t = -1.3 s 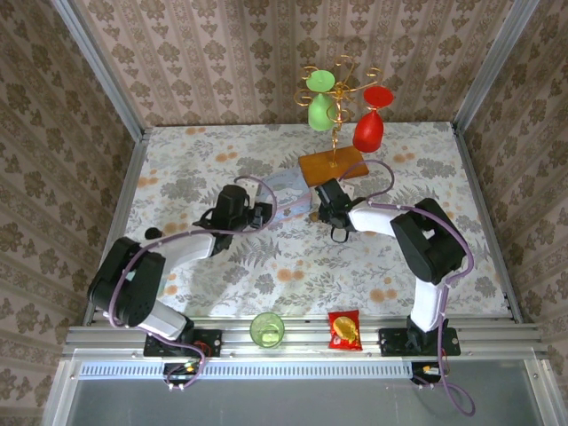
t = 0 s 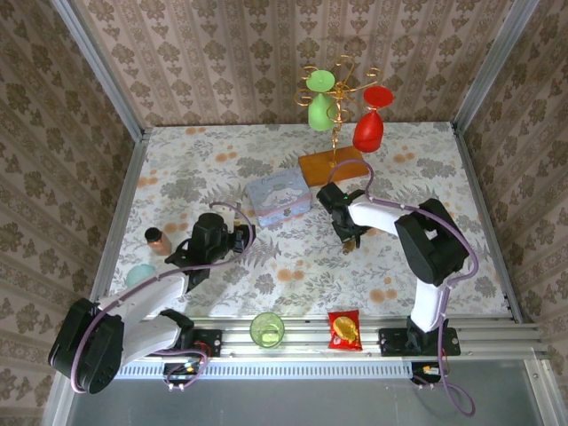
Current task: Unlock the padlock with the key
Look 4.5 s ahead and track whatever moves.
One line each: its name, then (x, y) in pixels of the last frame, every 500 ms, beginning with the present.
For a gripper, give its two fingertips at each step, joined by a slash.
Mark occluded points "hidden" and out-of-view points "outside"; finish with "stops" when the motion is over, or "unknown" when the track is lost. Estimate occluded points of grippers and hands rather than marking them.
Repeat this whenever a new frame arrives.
brass padlock with key: (349, 242) (352, 241) (355, 241) (359, 241) (363, 241) (373, 241) stops
robot's left gripper: (239, 223)/(252, 226) (246, 234)/(263, 238) (250, 229)/(268, 232) (251, 228)/(268, 231) (250, 229)/(267, 232) (252, 228)/(271, 231) (247, 216)/(265, 217) (225, 212)/(247, 211) (158, 209)/(190, 205) (165, 206)/(196, 203)
robot's right gripper: (358, 229)/(358, 229) (355, 224)/(360, 221) (345, 240)/(363, 236) (352, 248)/(364, 246) (363, 247)/(372, 245) (369, 248)/(382, 245) (369, 241)/(386, 237) (377, 213)/(412, 215) (404, 214)/(436, 223) (391, 198)/(422, 203)

